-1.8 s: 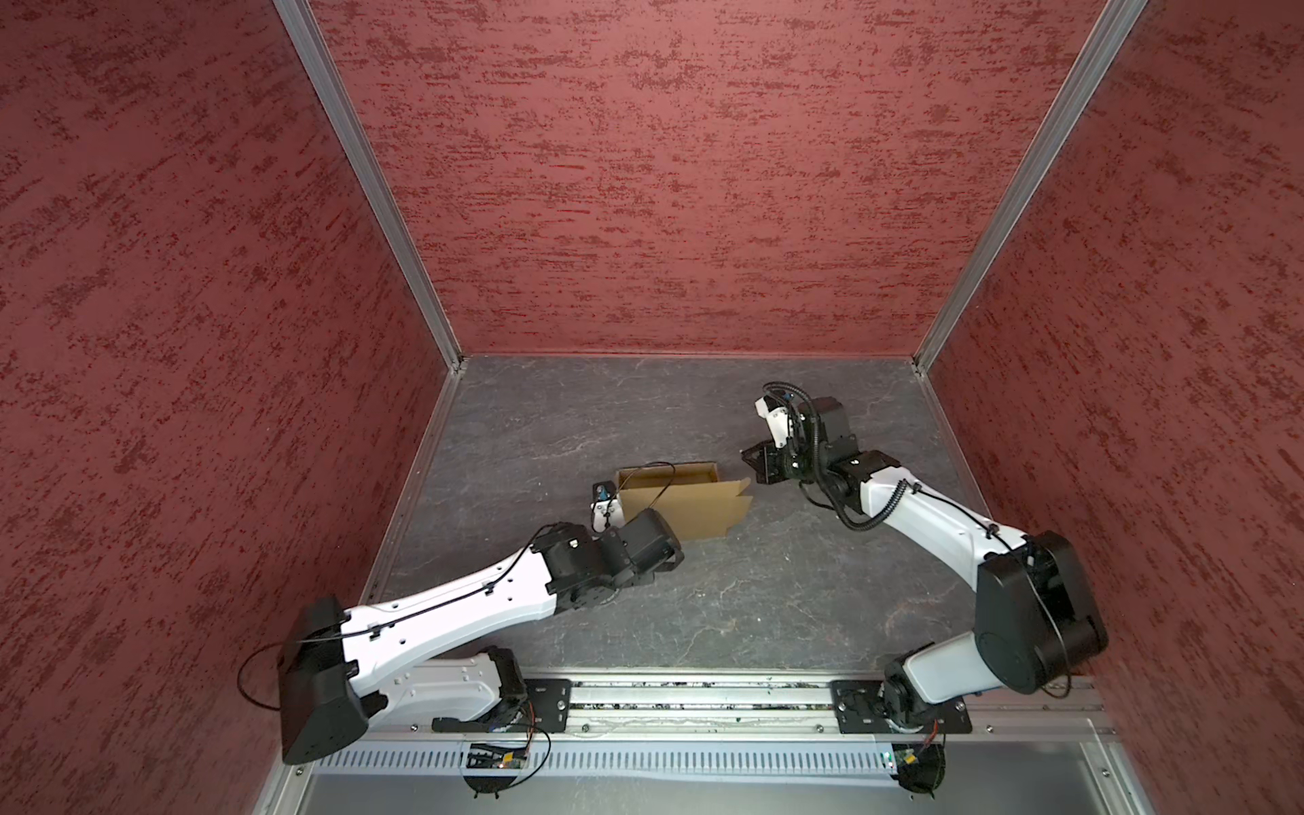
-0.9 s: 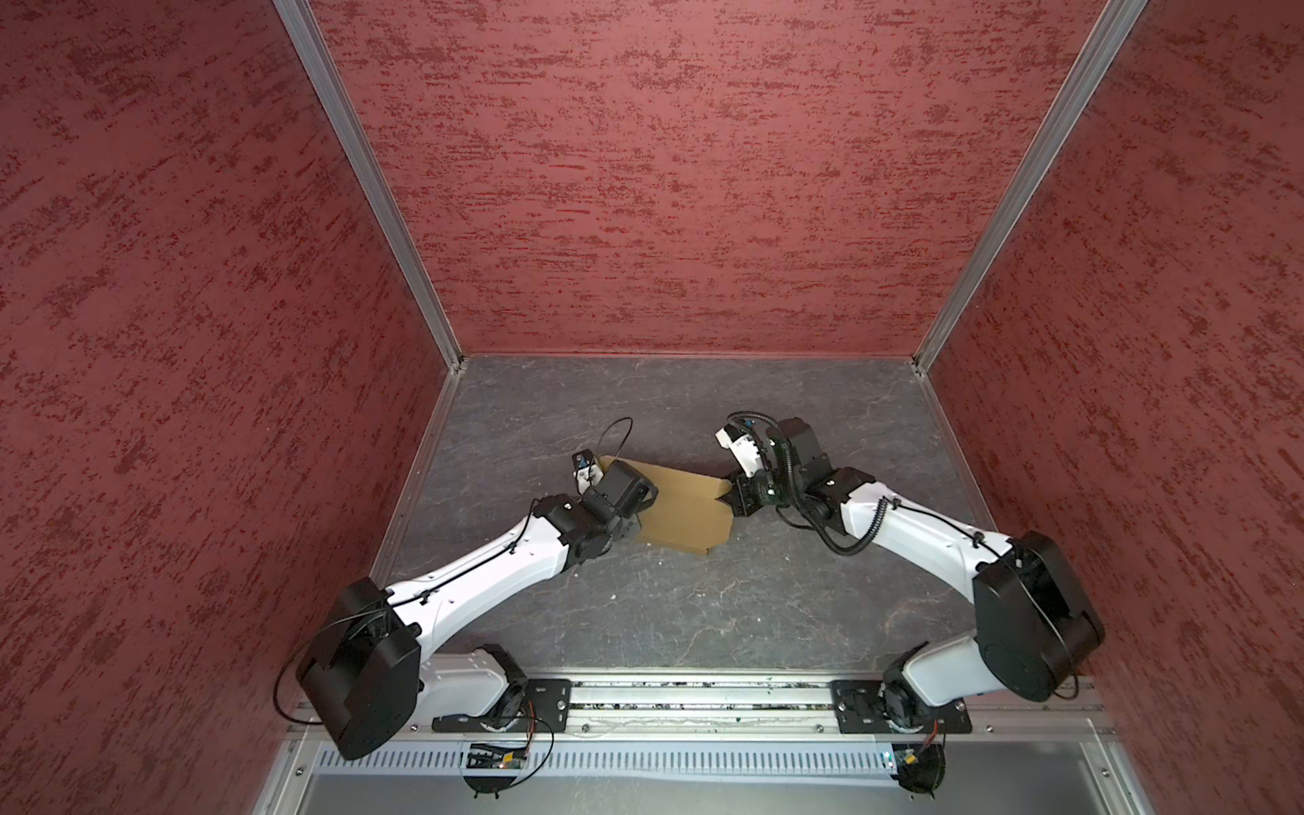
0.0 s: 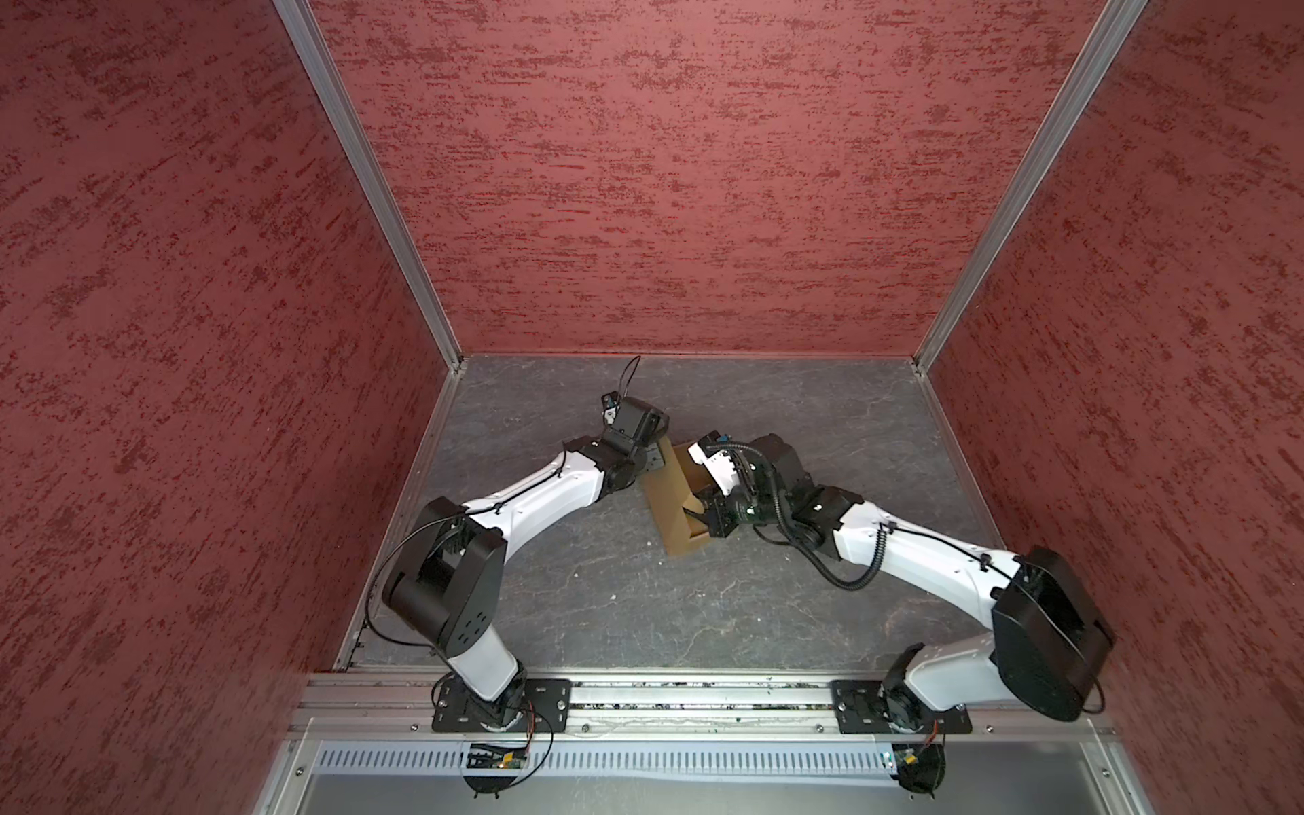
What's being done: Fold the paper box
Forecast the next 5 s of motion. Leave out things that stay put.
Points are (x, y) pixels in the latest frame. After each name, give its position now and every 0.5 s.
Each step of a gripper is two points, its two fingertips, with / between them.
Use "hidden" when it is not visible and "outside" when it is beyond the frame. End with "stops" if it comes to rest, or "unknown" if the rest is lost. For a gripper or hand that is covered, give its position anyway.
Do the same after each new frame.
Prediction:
brown cardboard box: (677, 495) (666, 485) (663, 489) (664, 490) (664, 491) (664, 491) (664, 491) (670, 491) (687, 493) (707, 501) (719, 505)
robot's left gripper: (641, 451)/(642, 451) (655, 437)/(656, 436) (637, 425)/(646, 422) (591, 448)/(613, 440) (582, 471)/(624, 467) (629, 438)/(668, 448) (640, 448)/(663, 460) (648, 448)/(652, 450) (673, 446)/(674, 446) (706, 450)/(706, 451) (708, 449)/(717, 465)
robot's right gripper: (679, 506)/(680, 505) (650, 513)/(651, 512) (624, 501)/(630, 497) (652, 481)/(666, 475) (671, 465)/(687, 460) (719, 460)/(740, 458) (748, 470)/(770, 470) (749, 468)/(771, 468) (757, 466)/(779, 467) (777, 463)/(799, 467) (792, 466)/(814, 471)

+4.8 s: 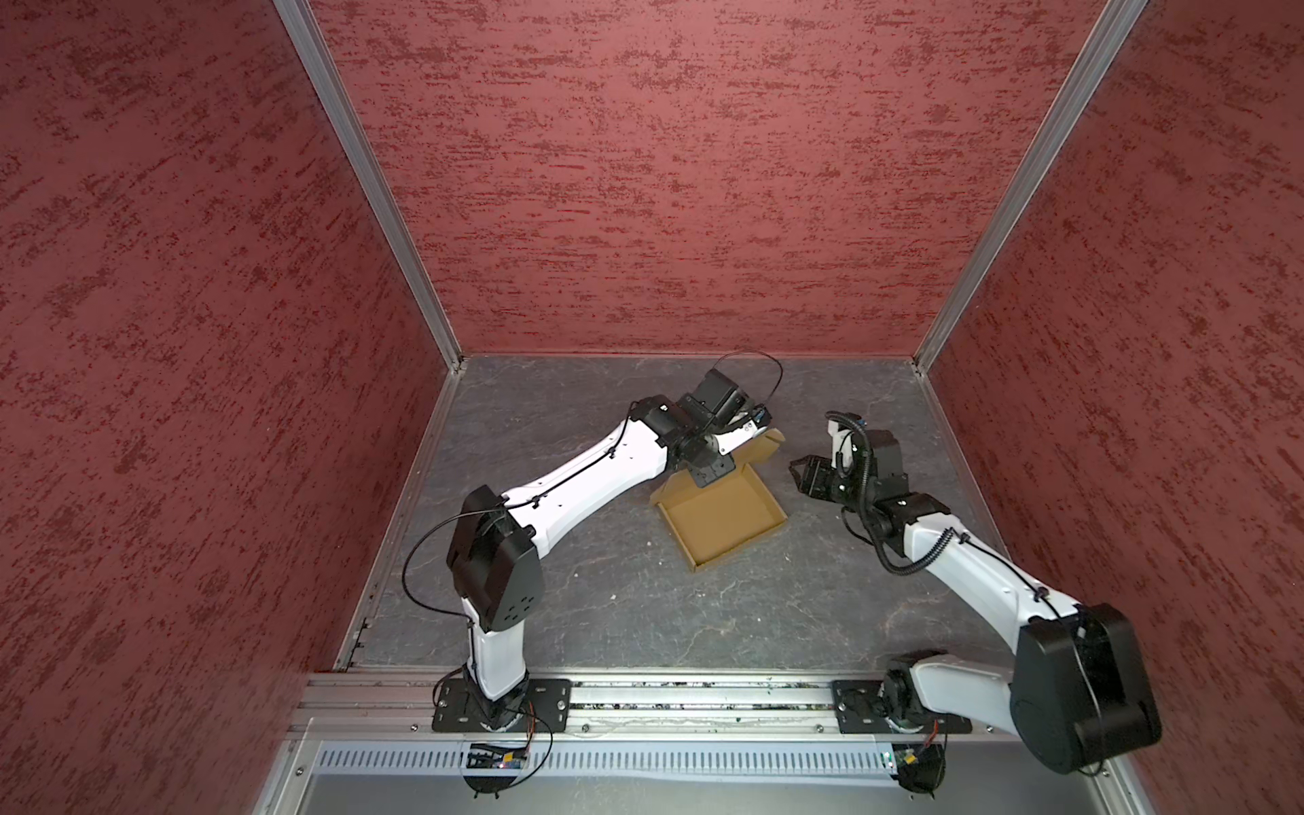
robot's left gripper: (712, 452)/(717, 461) (690, 433)/(711, 461) (648, 481)/(679, 496) (623, 530)/(657, 537) (625, 511)/(655, 512) (625, 500)/(653, 499) (623, 484)/(650, 482) (627, 477)/(654, 476) (612, 478)/(638, 478) stops
robot's right gripper: (790, 465)/(812, 470) (792, 465)/(814, 471) (787, 435)/(808, 441) (780, 427)/(799, 432) (769, 428)/(786, 433) (764, 440)/(779, 445) (764, 447)/(779, 451) (769, 444)/(785, 450) (789, 445)/(809, 449) (799, 470)/(820, 471) (772, 482)/(792, 478)

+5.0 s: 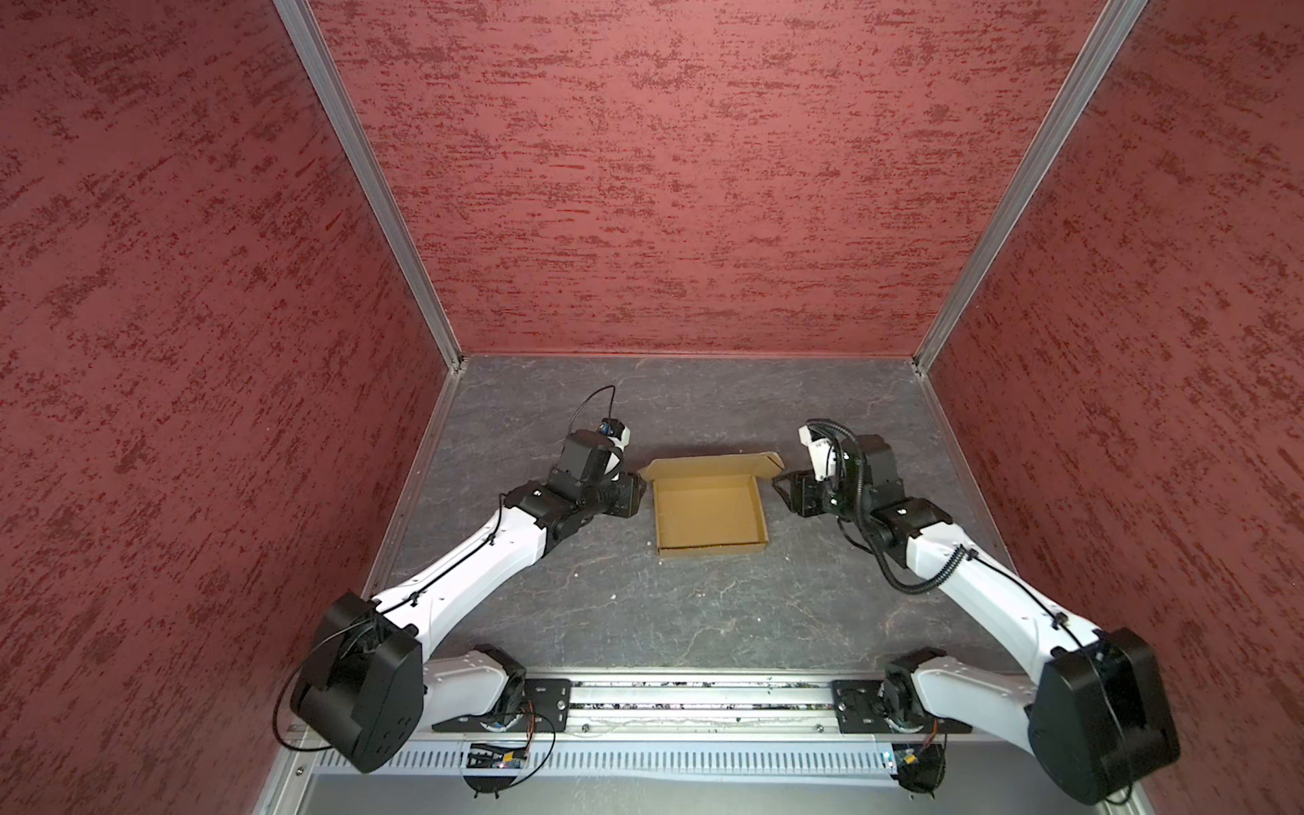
brown cardboard box: (711, 501) (711, 497) (711, 495) (707, 493) (707, 489) (707, 489) (704, 486) (700, 479) (699, 476) stops
robot's left gripper: (621, 482)/(644, 486) (626, 477)/(648, 481) (630, 472)/(650, 476) (633, 468)/(650, 471) (636, 462)/(651, 465) (634, 462)/(651, 465) (628, 460)/(647, 463) (624, 448)/(648, 454) (613, 438)/(636, 443) (626, 422)/(647, 428) (633, 409)/(653, 416)
robot's right gripper: (772, 482)/(792, 478) (764, 470)/(785, 464) (762, 467)/(781, 461) (761, 461)/(771, 458) stops

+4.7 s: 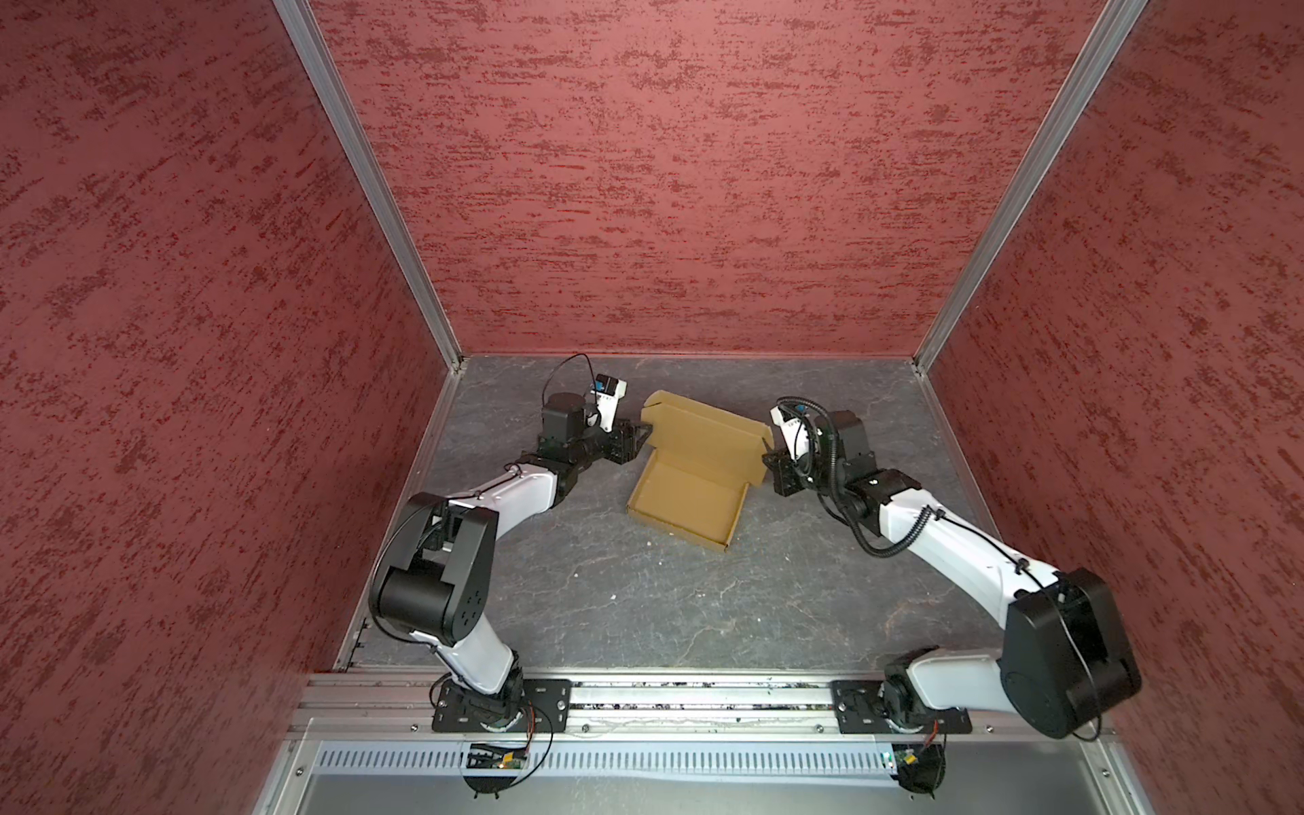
brown cardboard box: (697, 469) (687, 474) (678, 479) (668, 485) (670, 493) (670, 493) (669, 491) (671, 488) (676, 484) (682, 480) (684, 476)
robot's left gripper: (630, 420)/(650, 427) (633, 406)/(653, 414) (619, 409)/(640, 416) (608, 420)/(631, 429) (611, 430)/(631, 438) (601, 434)/(619, 440) (608, 446)/(622, 450) (620, 449)/(628, 451) (624, 445)/(625, 446) stops
robot's right gripper: (763, 458)/(765, 458) (763, 457)/(764, 457) (757, 460)/(757, 459) (738, 468)/(738, 467) (735, 469)/(735, 469) (734, 470)/(735, 470) (734, 470)/(735, 470) (737, 467)/(737, 467) (737, 466)/(737, 466) (745, 453)/(745, 452) (741, 442)/(742, 442)

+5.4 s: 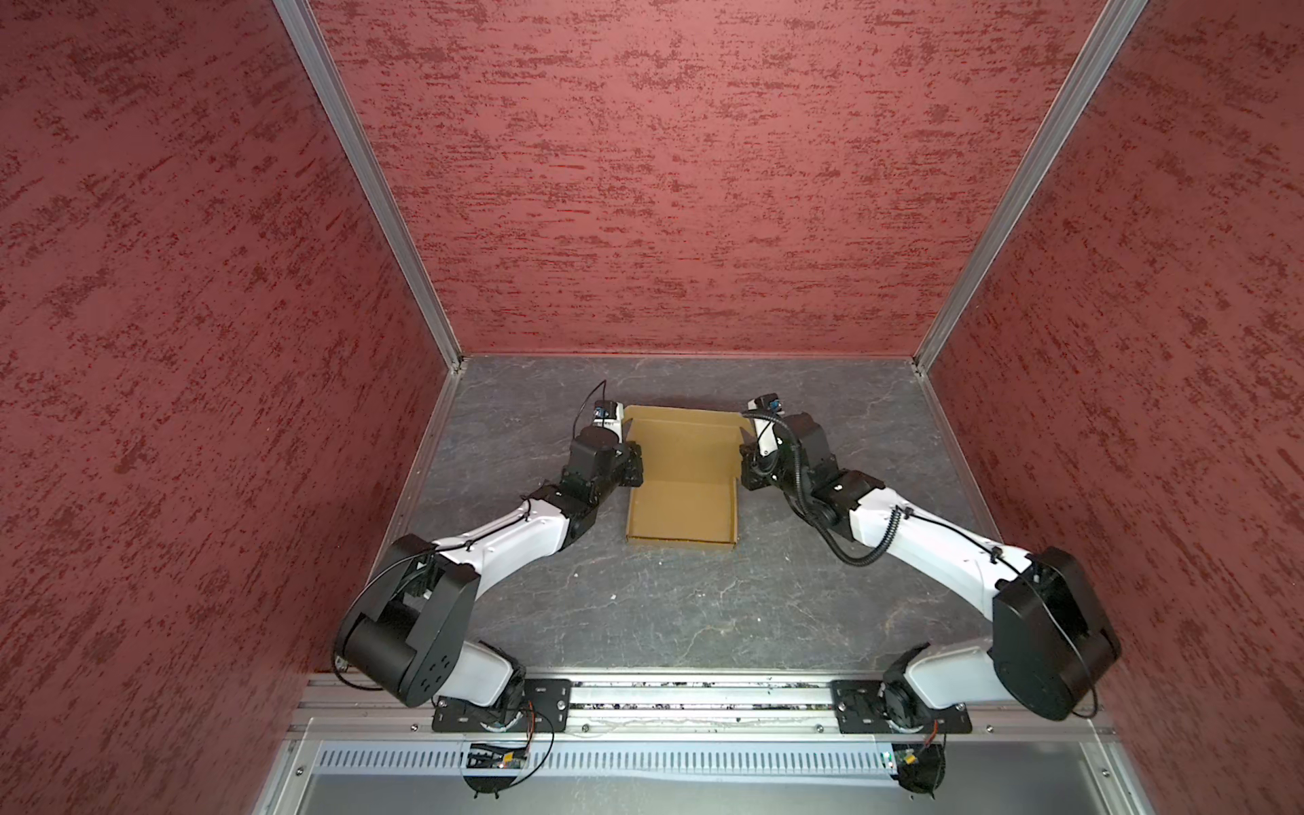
brown cardboard box: (683, 475) (682, 477) (681, 479) (681, 487) (681, 494) (681, 499) (681, 501) (681, 505) (682, 511) stops
robot's left gripper: (634, 445)/(634, 445) (634, 449)/(634, 449) (633, 452)/(634, 452) (631, 463)/(631, 463) (630, 473)/(630, 473) (631, 484)/(632, 484) (629, 487)/(629, 487) (629, 487)/(629, 487) (627, 491)/(627, 491) stops
robot's right gripper: (740, 449)/(741, 449) (737, 454)/(738, 454) (735, 455)/(736, 455) (733, 463)/(734, 463) (732, 469)/(733, 469) (735, 480)/(736, 480) (730, 484)/(734, 483) (728, 482)/(736, 480) (730, 487)/(741, 485) (738, 498)/(755, 495) (749, 504)/(767, 500)

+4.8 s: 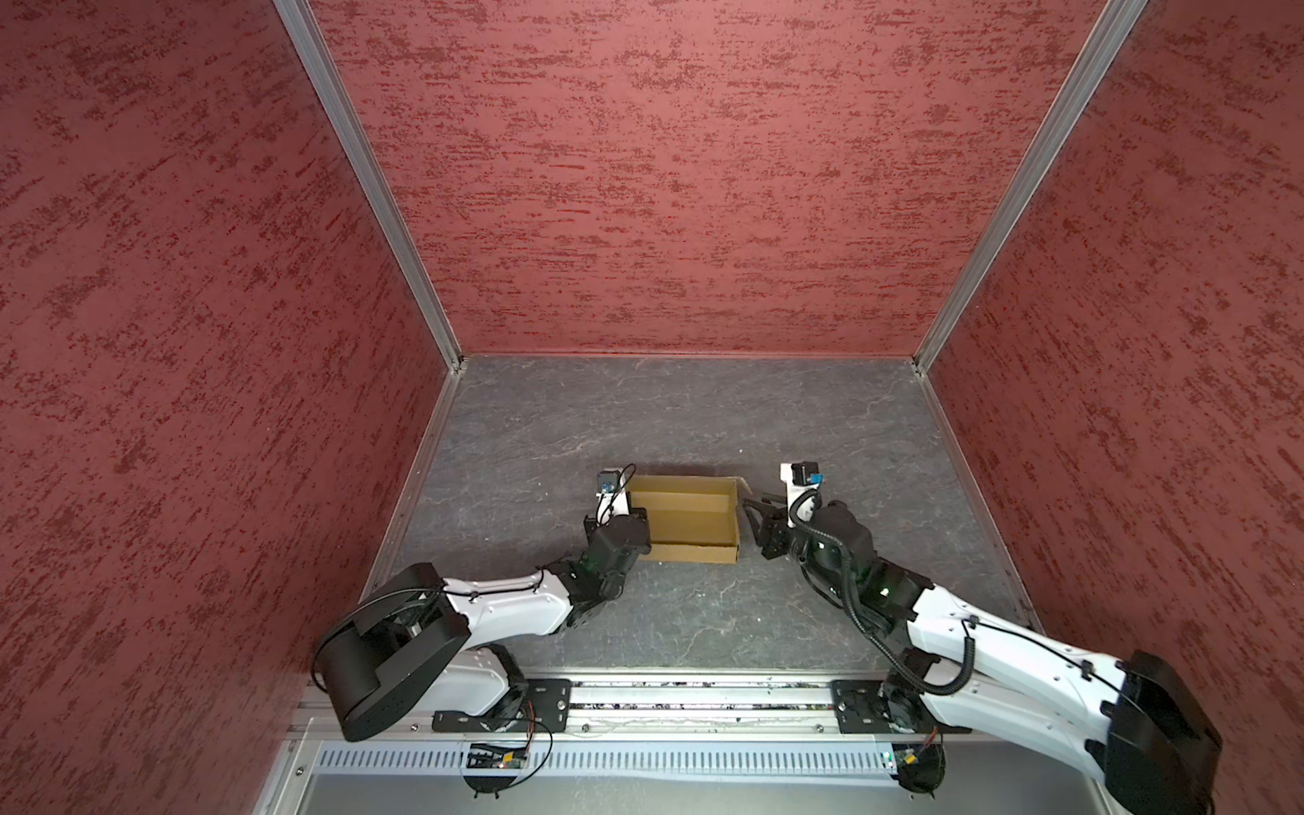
robot's left gripper: (628, 496)/(628, 496) (627, 502)/(627, 502) (627, 507)/(627, 507) (626, 509)/(627, 509) (626, 509)/(626, 509) (626, 509)/(626, 509) (624, 510)/(624, 510) (623, 510)/(623, 510) (618, 509)/(619, 509) (610, 510)/(615, 510) (601, 517)/(608, 517)
robot's right gripper: (743, 503)/(761, 499) (748, 513)/(766, 511) (750, 529)/(768, 530) (750, 524)/(769, 525) (733, 470)/(758, 466) (700, 486)/(722, 466) (685, 509)/(699, 484) (684, 510)/(692, 493) (681, 502)/(684, 494) (676, 510)/(678, 504) (671, 525)/(673, 518)

